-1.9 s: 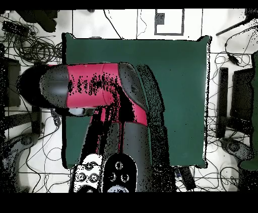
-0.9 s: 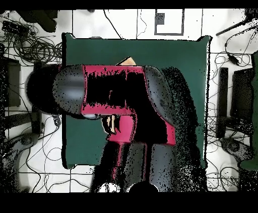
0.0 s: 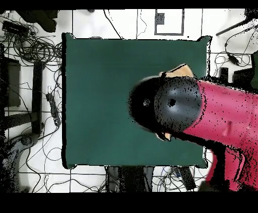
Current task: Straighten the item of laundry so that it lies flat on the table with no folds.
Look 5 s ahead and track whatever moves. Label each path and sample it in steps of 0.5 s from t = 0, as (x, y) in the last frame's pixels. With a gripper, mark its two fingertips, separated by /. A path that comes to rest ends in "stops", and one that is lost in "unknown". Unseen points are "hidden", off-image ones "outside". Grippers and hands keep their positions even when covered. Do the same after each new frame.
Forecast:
tan cloth: (173, 100) (183, 102) (178, 94) (176, 91) (171, 88) (166, 84) (166, 81) (169, 80) (173, 84) (172, 97) (175, 107)
gripper: (178, 100)/(178, 100) (193, 102)/(193, 102) (189, 96)/(189, 96) (185, 92)/(185, 92) (173, 94)/(173, 94) (161, 93)/(161, 93) (164, 85)/(164, 85) (182, 74)/(182, 74) (185, 81)/(185, 81) (186, 99)/(186, 99) (191, 113)/(191, 113)

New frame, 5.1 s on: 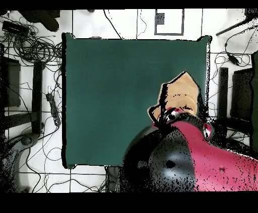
tan cloth: (177, 109) (181, 120) (181, 129) (178, 125) (183, 121) (177, 114) (173, 110) (171, 107) (170, 103) (167, 99) (166, 96)
gripper: (191, 114)/(191, 114) (197, 127)/(197, 127) (198, 141)/(198, 141) (193, 137)/(193, 137) (197, 131)/(197, 131) (194, 124)/(194, 124) (184, 120)/(184, 120) (177, 117)/(177, 117) (170, 110)/(170, 110) (166, 94)/(166, 94) (163, 79)/(163, 79)

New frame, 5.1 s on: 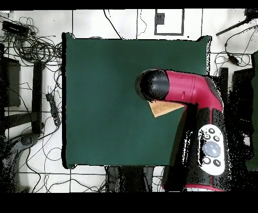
tan cloth: (166, 95) (166, 89) (166, 82) (166, 76) (166, 75) (166, 75) (166, 74) (166, 73) (166, 72) (166, 66) (166, 61)
gripper: (163, 78)/(163, 78) (165, 72)/(165, 72) (169, 64)/(169, 64) (169, 57)/(169, 57) (167, 57)/(167, 57) (166, 58)/(166, 58) (165, 54)/(165, 54) (164, 51)/(164, 51) (163, 47)/(163, 47) (159, 40)/(159, 40) (158, 33)/(158, 33)

